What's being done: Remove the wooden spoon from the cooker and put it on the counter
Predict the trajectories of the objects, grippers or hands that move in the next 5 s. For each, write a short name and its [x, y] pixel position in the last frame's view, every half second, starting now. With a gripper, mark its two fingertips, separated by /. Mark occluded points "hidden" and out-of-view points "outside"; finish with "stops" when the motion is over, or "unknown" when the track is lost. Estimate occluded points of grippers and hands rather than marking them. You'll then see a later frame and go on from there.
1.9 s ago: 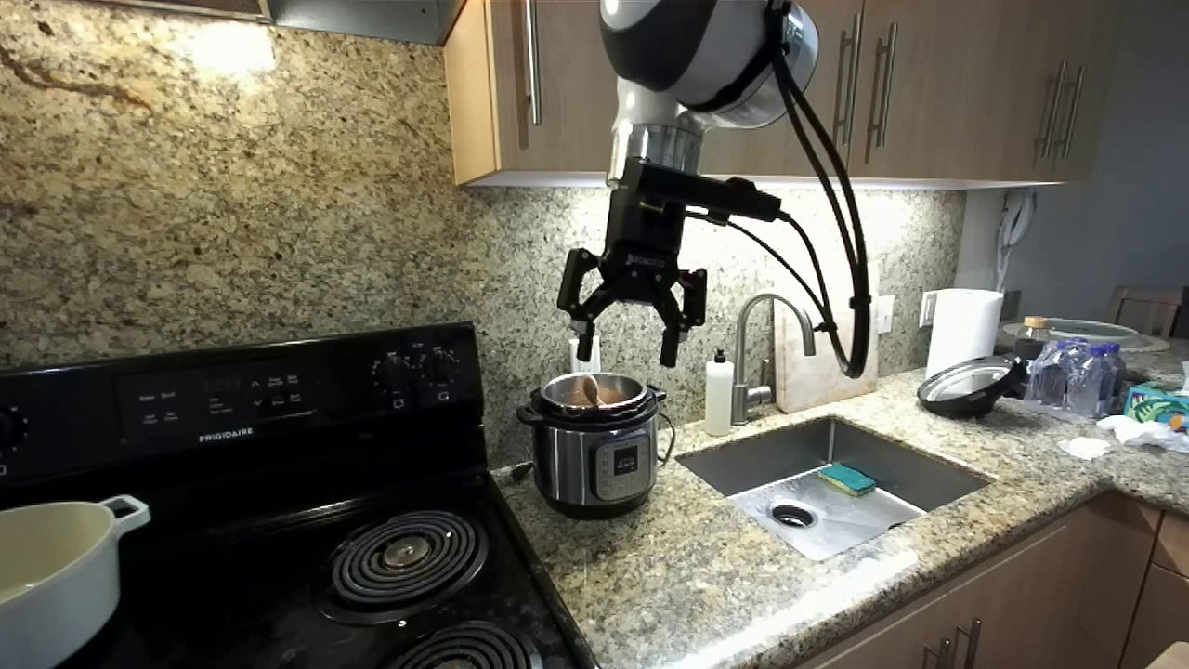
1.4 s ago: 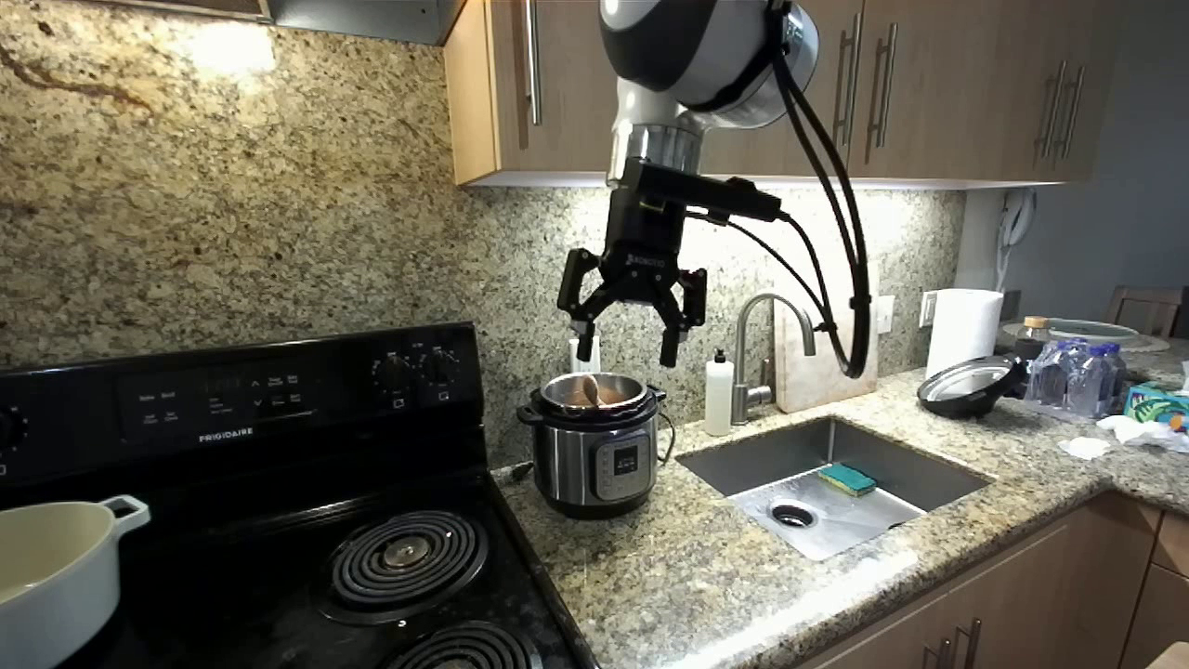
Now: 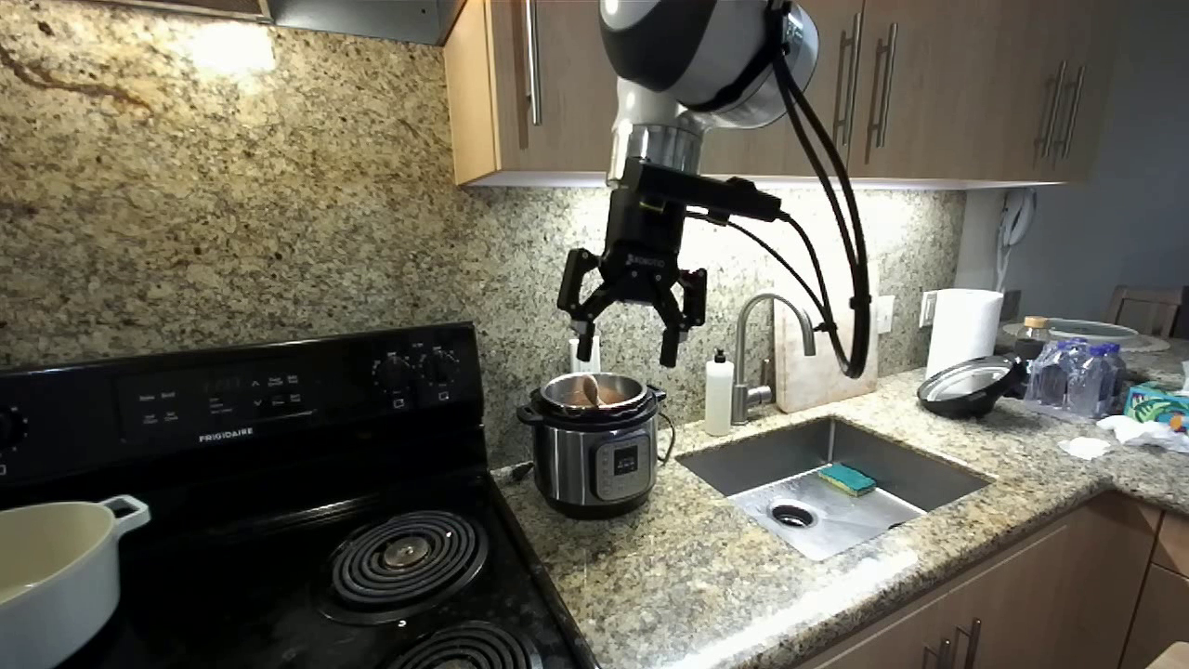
gripper: [666, 366]/[588, 362] [666, 366]/[588, 362] [666, 366]/[588, 362] [666, 366]/[588, 362] [665, 366]/[588, 361] [653, 399]/[581, 390] [664, 426]/[595, 417] [669, 421]/[601, 415] [646, 383]/[584, 387] [618, 387]/[560, 397] [612, 393]/[558, 404]

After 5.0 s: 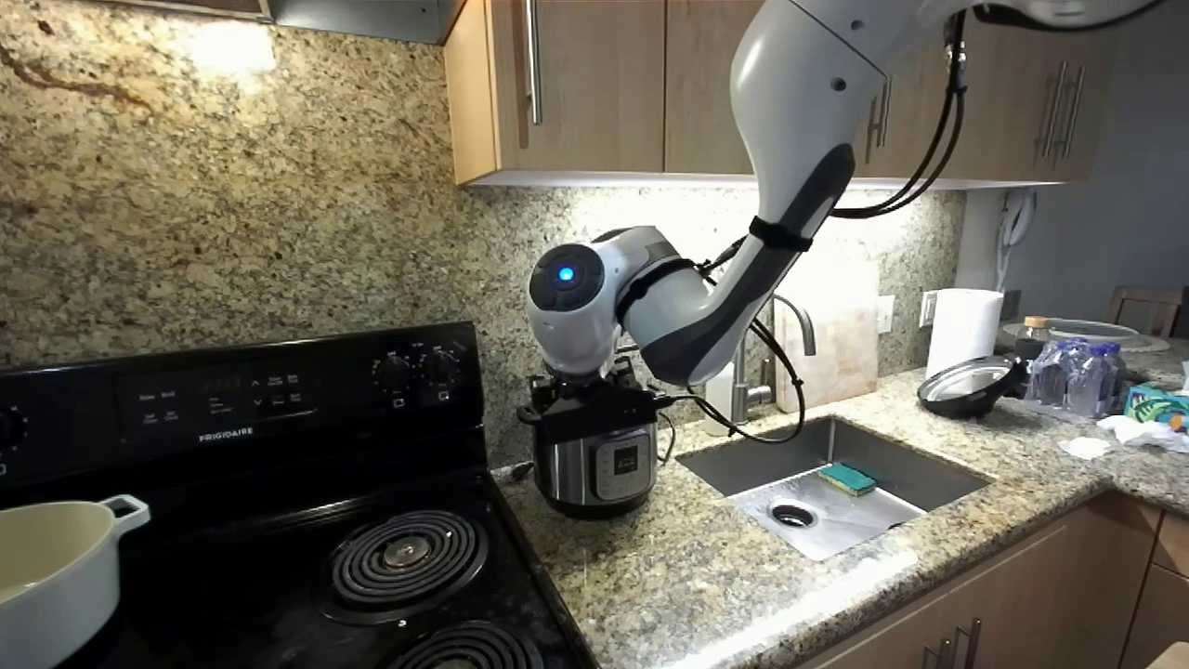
wooden spoon: hidden hidden hidden hidden hidden hidden [578, 396] [569, 385] [573, 361] [588, 366] [622, 420]
gripper: [612, 393]/[558, 404] [612, 393]/[558, 404] [603, 389]/[550, 399] [584, 393]/[553, 399] [585, 389]/[571, 391] [584, 387]/[570, 390] [562, 374]/[547, 378] [553, 376]/[537, 380] [556, 349]/[539, 352] [566, 341]/[549, 344] [600, 405]/[582, 408]

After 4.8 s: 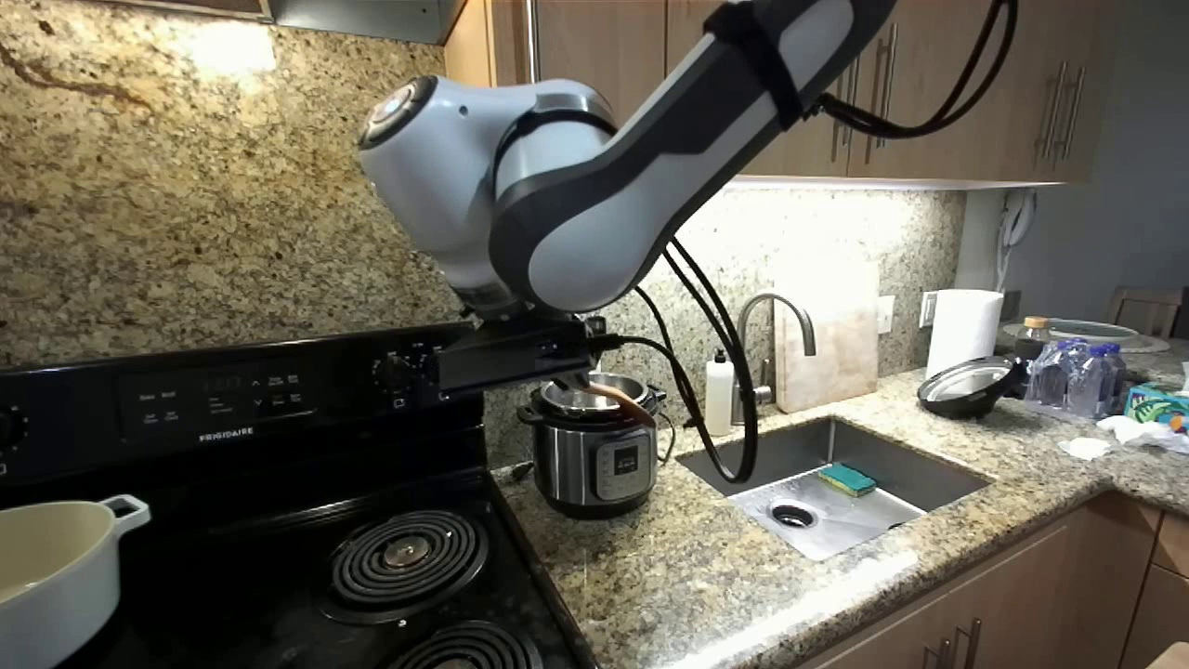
wooden spoon: [602, 392] [651, 455] [681, 490] [683, 520] [678, 508] hidden hidden [641, 595] stops
gripper: [583, 378]/[566, 381] [623, 433]/[605, 437] [659, 465]/[642, 468] [647, 504]/[631, 508] [641, 494]/[626, 501] [677, 510]/[663, 517] [670, 555]/[655, 564] [690, 593]/[675, 600] [709, 599]/[696, 603] [683, 583]/[632, 590] [697, 530]/[626, 545]

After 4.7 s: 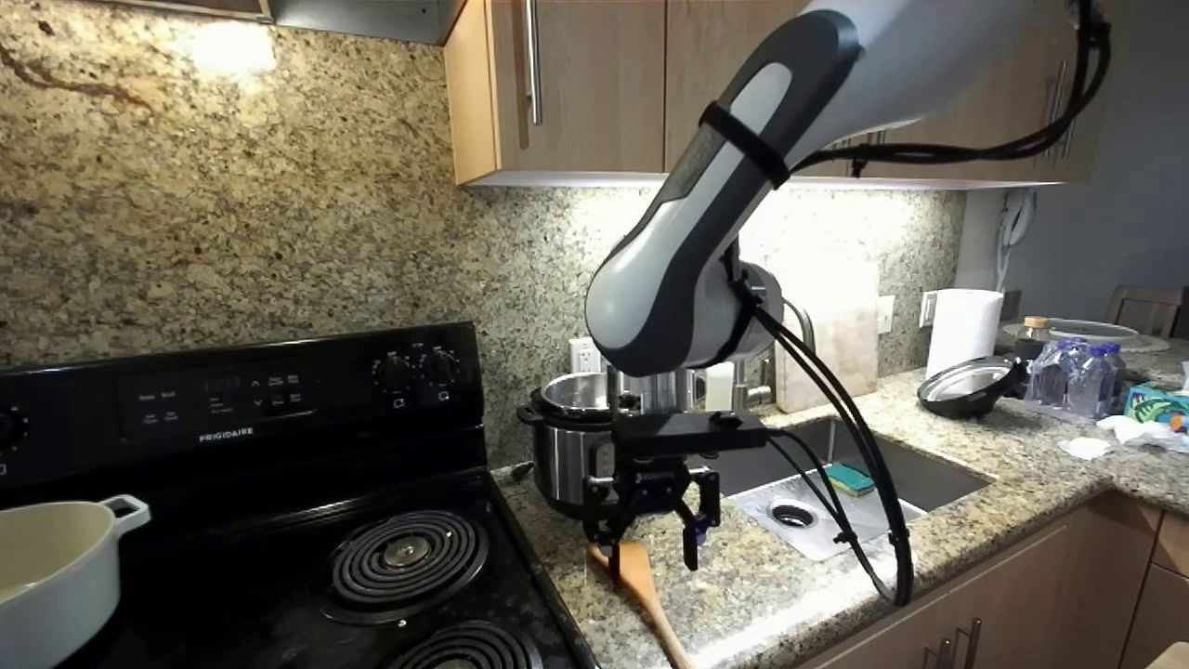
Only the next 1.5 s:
gripper: [687, 570]/[620, 579] [701, 479]/[640, 498] [728, 437]/[682, 453] [752, 418]/[716, 429]

